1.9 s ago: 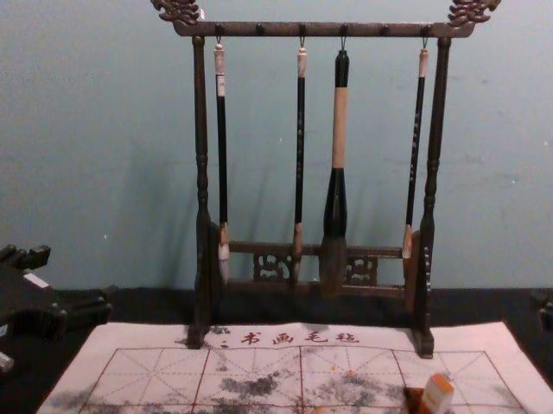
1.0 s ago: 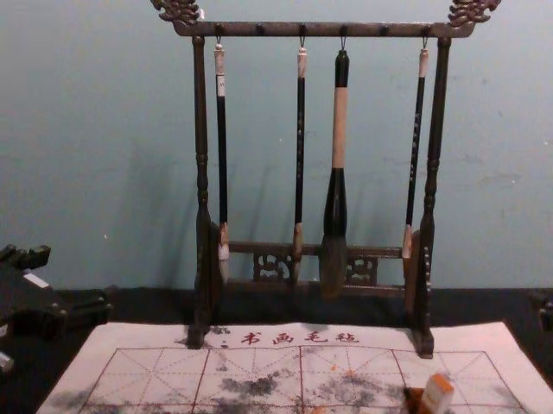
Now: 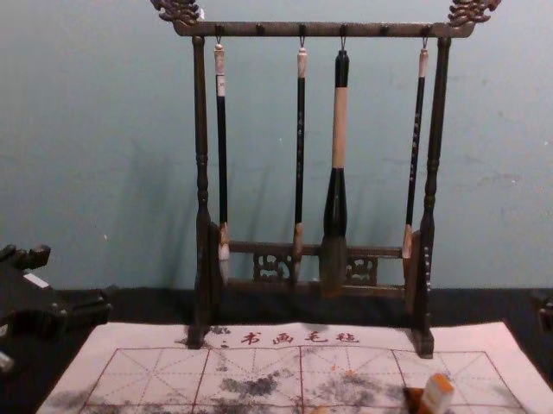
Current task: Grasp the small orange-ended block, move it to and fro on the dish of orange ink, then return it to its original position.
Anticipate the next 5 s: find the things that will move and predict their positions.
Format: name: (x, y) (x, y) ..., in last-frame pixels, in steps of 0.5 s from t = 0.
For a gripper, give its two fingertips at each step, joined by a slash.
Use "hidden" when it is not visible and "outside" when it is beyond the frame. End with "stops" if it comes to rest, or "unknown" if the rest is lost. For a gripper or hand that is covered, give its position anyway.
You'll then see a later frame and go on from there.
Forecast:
orange ink block: (431, 406) (431, 406) (431, 406) (431, 406) (431, 406) (431, 406) (431, 406) (431, 406) (431, 407) (433, 403) (430, 361)
robot's right gripper: (537, 296)/outside (529, 320)/outside (496, 406)/(551, 360) outside/(499, 384) outside/(466, 373) (401, 411)/(462, 370) (403, 411)/(462, 371) (416, 400)/(448, 379) (433, 393)/(440, 388) (434, 390)/(442, 385) (437, 339)/(445, 335)

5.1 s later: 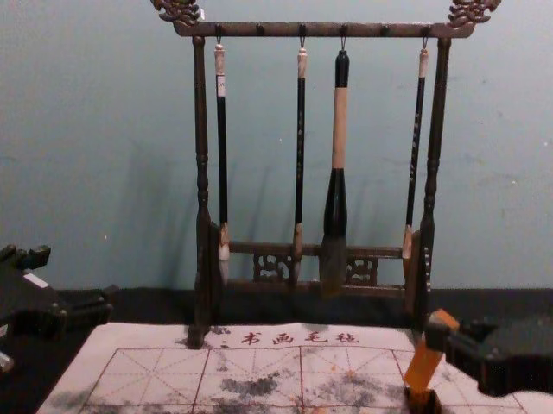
orange ink block: (429, 351) (382, 322) (327, 351) (313, 371) (308, 385) (306, 392) (308, 394) (319, 392) (315, 406) (300, 411) (290, 404)
robot's right gripper: (435, 328)/(443, 323) (390, 290)/(397, 286) (325, 325)/(331, 321) (303, 359)/(308, 354) (302, 368)/(308, 362) (301, 373)/(306, 367) (302, 375)/(307, 369) (314, 372)/(319, 366) (311, 394)/(316, 386) (291, 403)/(296, 395) (280, 388)/(286, 381)

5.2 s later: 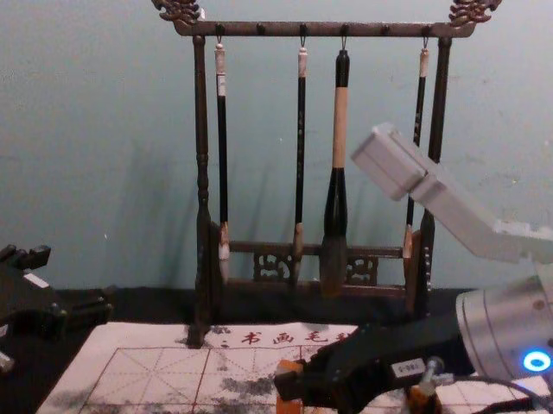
orange ink block: (289, 399) (314, 397) (322, 405) (310, 411) (288, 410) (285, 400) (297, 396) (309, 398) (315, 403) (301, 412) (288, 411)
robot's right gripper: (284, 383)/(289, 376) (309, 378)/(314, 372) (318, 384)/(323, 377) (306, 405)/(311, 397) (280, 400)/(285, 393) (276, 382)/(281, 376) (297, 371)/(302, 365) (309, 378)/(314, 372) (310, 386)/(314, 379) (293, 406)/(298, 398) (280, 399)/(285, 392)

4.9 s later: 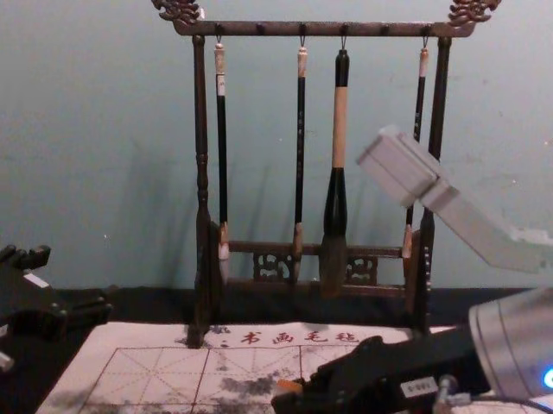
orange ink block: (289, 412) (289, 403) (303, 394) (315, 373) (353, 339) (420, 334) (447, 350) (440, 366) (430, 372) (426, 389) (425, 397)
robot's right gripper: (281, 403)/(286, 395) (280, 385)/(286, 378) (300, 376)/(305, 369) (306, 357)/(311, 351) (345, 308)/(351, 303) (428, 307)/(435, 302) (451, 326)/(458, 322) (439, 338)/(446, 334) (427, 344)/(434, 340) (422, 367)/(429, 363) (420, 377)/(427, 372)

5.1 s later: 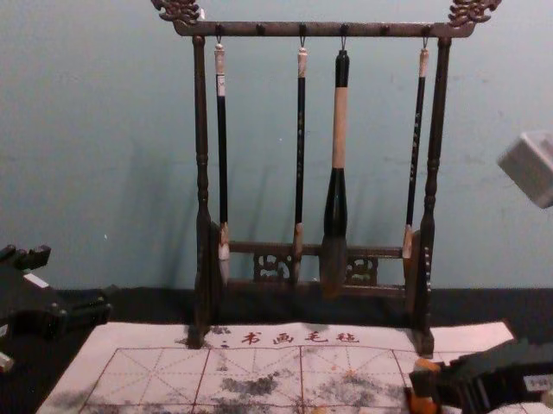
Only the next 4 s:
robot's right gripper: (420, 378)/(427, 374) (419, 378)/(427, 372) (403, 385)/(436, 364) (393, 392)/(447, 358) (427, 272)/(490, 240) (479, 333)/(547, 302) (478, 328)/(546, 297) stops

